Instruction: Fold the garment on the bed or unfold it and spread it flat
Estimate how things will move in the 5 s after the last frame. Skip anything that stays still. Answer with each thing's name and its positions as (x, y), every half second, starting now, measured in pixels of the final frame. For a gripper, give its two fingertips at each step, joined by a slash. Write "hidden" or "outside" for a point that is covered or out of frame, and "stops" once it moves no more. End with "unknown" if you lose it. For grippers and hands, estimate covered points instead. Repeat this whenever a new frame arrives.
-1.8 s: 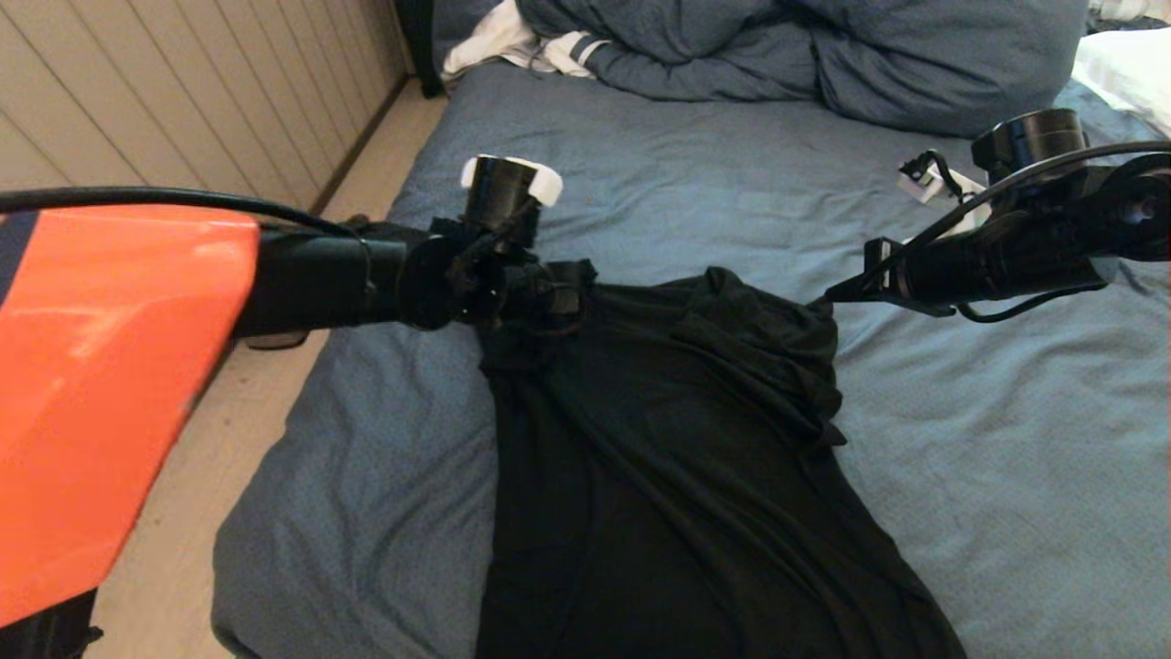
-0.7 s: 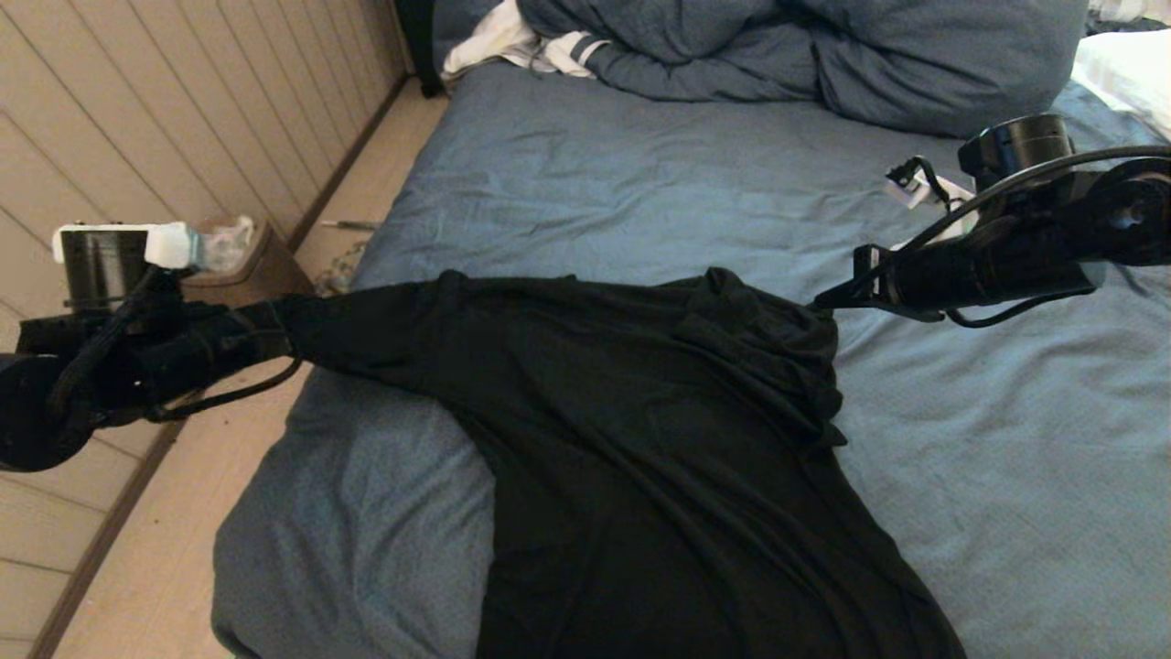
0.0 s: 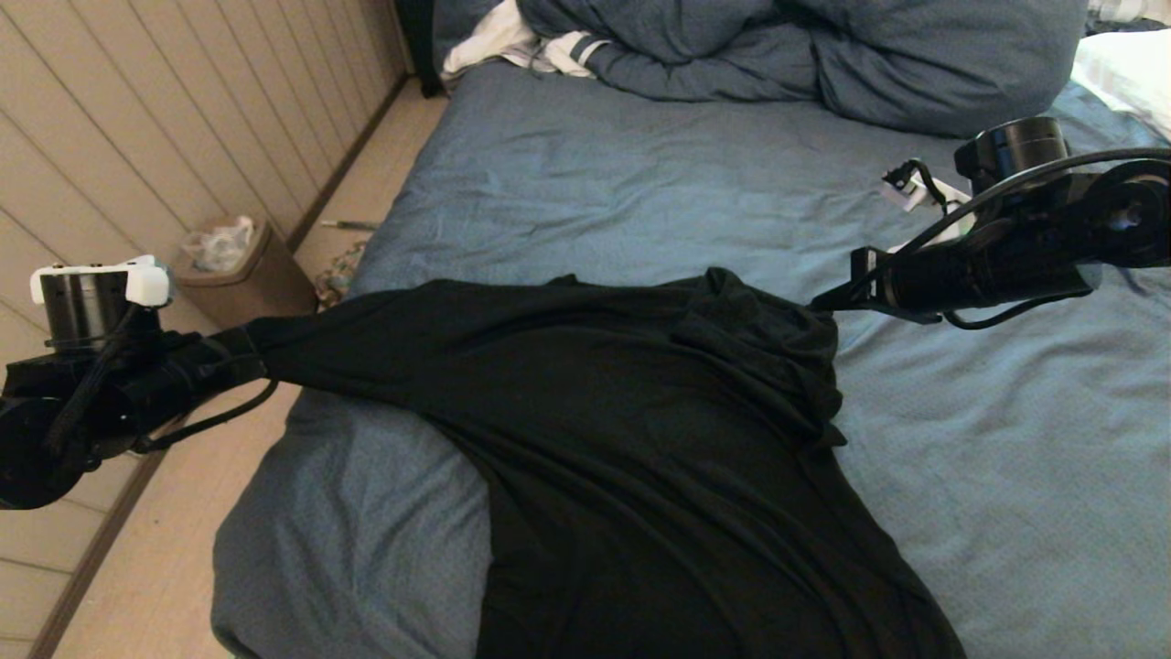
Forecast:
robot's left gripper: (243, 352)/(245, 352) (230, 342)/(264, 330) (302, 299)/(369, 282) (356, 300)/(436, 281) (362, 328)/(445, 304) (370, 308)/(405, 295) (385, 306)/(386, 305) stops
robot's right gripper: (811, 303)/(813, 304) (810, 304)/(812, 305) (804, 305)/(806, 305) (756, 283)/(789, 284) (674, 307)/(735, 300) (656, 322)/(726, 309) (665, 328)/(716, 316) (696, 322)/(699, 321) (772, 263)/(775, 262) (919, 273)/(922, 273) (1007, 293)/(1011, 294)

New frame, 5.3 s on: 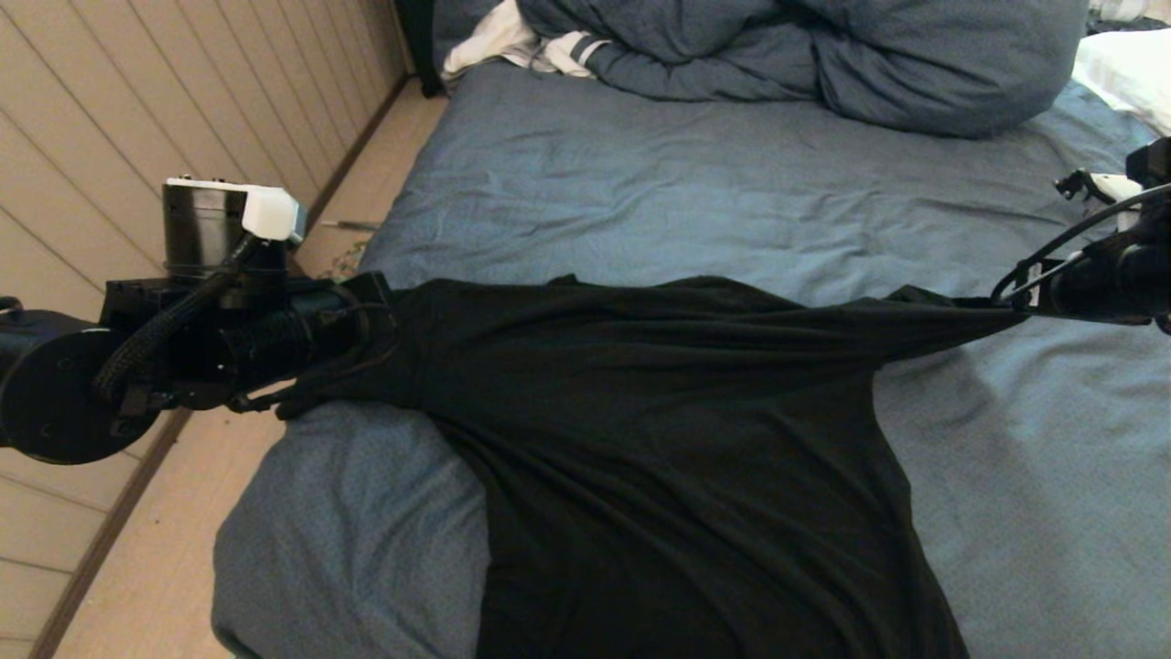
robot's left gripper: (388, 308)/(389, 308) (388, 309)/(390, 308) (412, 322)/(414, 321) (520, 416)/(521, 416) (558, 480)/(560, 480) (541, 471)/(542, 471) (507, 503)/(508, 503) (457, 544)/(459, 544) (451, 574)/(453, 574) (452, 549)/(453, 549) (483, 345)/(485, 344)
robot's right gripper: (1010, 304)/(1014, 304) (993, 302)/(1033, 306) (987, 295)/(1038, 305) (909, 395)/(911, 395) (824, 459)/(826, 459) (816, 494)/(819, 494) (878, 498)/(881, 498) (914, 512)/(916, 512) (961, 529)/(964, 529) (967, 491)/(970, 491) (927, 349)/(930, 349)

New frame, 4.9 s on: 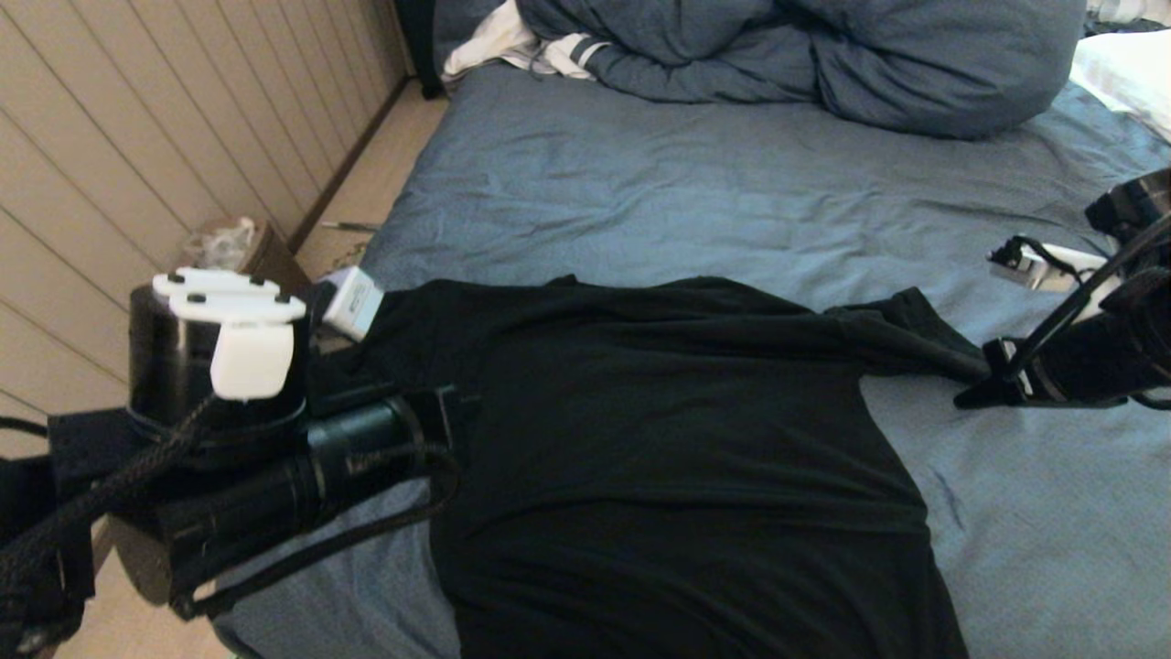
robot's left gripper: (477, 403)/(479, 403) (514, 258)/(515, 258) (540, 319)/(541, 319) (556, 362)/(557, 361) (555, 357)/(556, 357) (527, 289)/(528, 288) (514, 275)/(515, 275) (517, 282)/(518, 282) (519, 285)/(520, 285) (526, 291)/(527, 290) (528, 288)/(529, 288)
robot's right gripper: (950, 401)/(953, 401) (800, 256)/(802, 257) (685, 273)/(687, 274) (675, 314)/(677, 314) (688, 316)/(690, 316) (666, 282)/(669, 282) (650, 292)/(680, 292) (640, 317)/(688, 314) (662, 314)/(663, 314) (671, 275)/(673, 275) (674, 249)/(676, 249)

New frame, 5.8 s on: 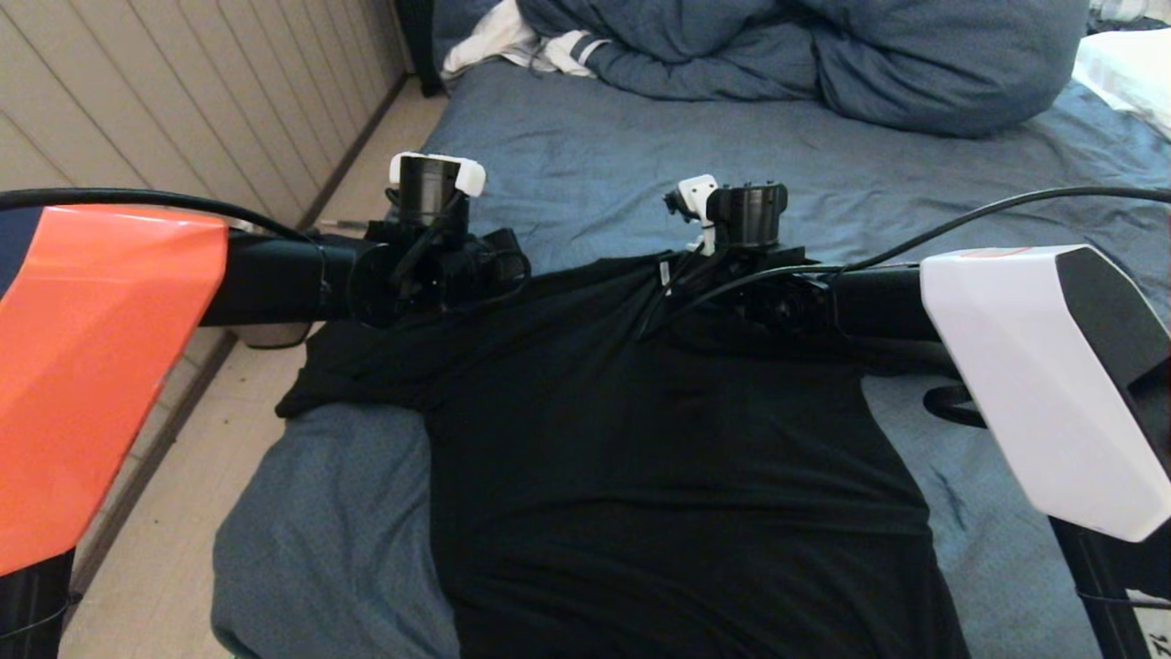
robot's left gripper: (503, 264)/(504, 264) (499, 256)/(500, 256) (473, 221)/(474, 221) (398, 262)/(399, 261) (382, 281)/(384, 280) (397, 291)/(398, 291) (406, 300)/(407, 300) (416, 302)/(417, 301) (419, 305)/(420, 305) (419, 290)/(420, 289) (423, 292)/(424, 292)
robot's right gripper: (670, 253)/(672, 253) (662, 239)/(703, 226) (669, 191)/(738, 180) (762, 207)/(851, 202) (915, 235)/(1014, 239) (898, 282)/(985, 293) (874, 310)/(947, 324) (900, 303)/(918, 306) (924, 256)/(926, 256) (949, 233)/(951, 233) (939, 248)/(945, 249)

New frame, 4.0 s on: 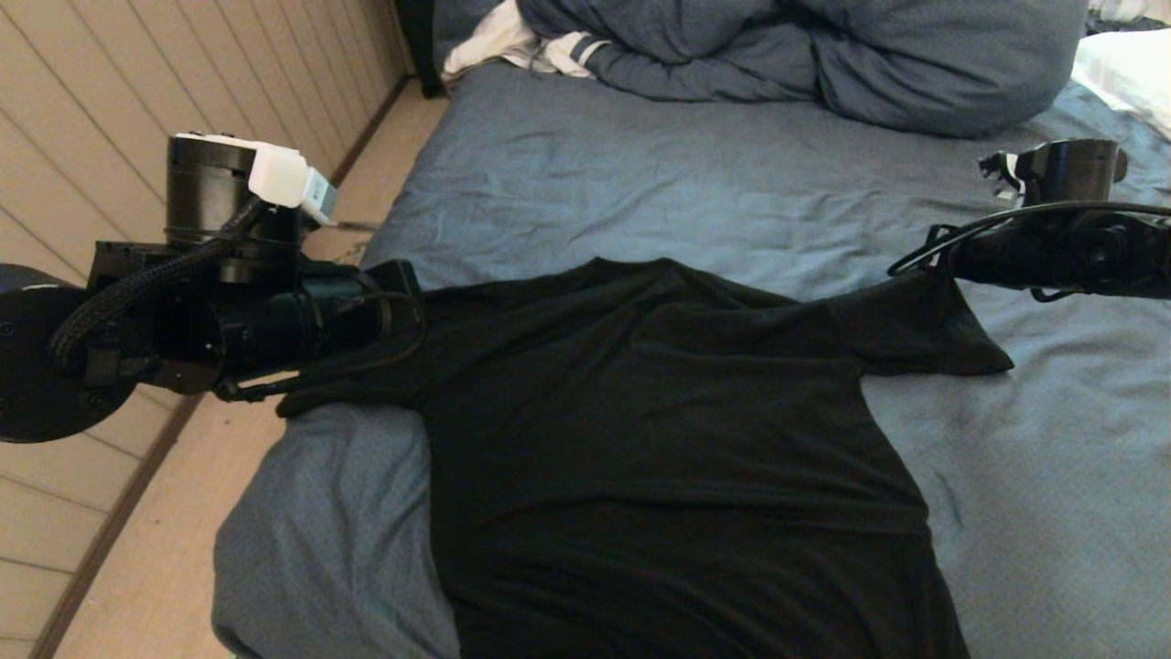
robot's left gripper: (419, 305)/(420, 305) (419, 290)/(420, 289) (423, 292)/(424, 292) (416, 282)/(417, 282) (386, 250)/(388, 249) (172, 291)/(174, 290) outside outside outside outside outside
robot's right gripper: (924, 256)/(926, 256) (949, 233)/(951, 233) (939, 248)/(945, 249) (924, 229)/(977, 243) (945, 210)/(1017, 229) (1047, 255)/(1051, 256) outside outside outside outside outside

